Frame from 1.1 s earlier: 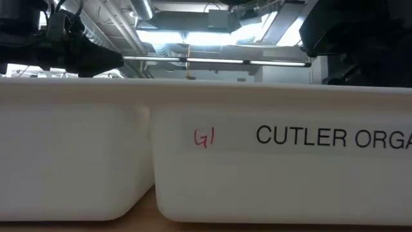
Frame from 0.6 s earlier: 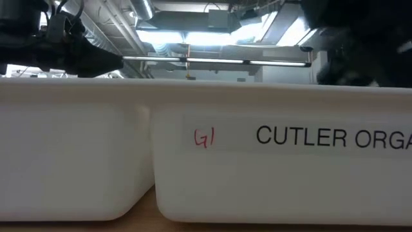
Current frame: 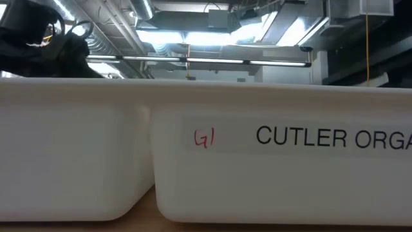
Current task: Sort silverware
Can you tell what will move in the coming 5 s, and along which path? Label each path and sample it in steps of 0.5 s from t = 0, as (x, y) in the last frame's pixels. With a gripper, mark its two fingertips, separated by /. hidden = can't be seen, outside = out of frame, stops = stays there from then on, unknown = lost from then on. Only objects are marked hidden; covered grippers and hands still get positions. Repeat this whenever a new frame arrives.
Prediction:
left gripper: (85, 122)/(66, 120) (76, 128)/(57, 125) (64, 129)/(50, 126) (74, 105)/(60, 101) (85, 81)/(70, 77) (91, 55)/(79, 50) (88, 56)/(75, 52) (85, 82)/(72, 77) stops
right gripper: outside outside outside outside outside (373, 95)/(393, 98) (353, 75)/(368, 79) (357, 63)/(370, 66) (359, 77)/(373, 80) stops

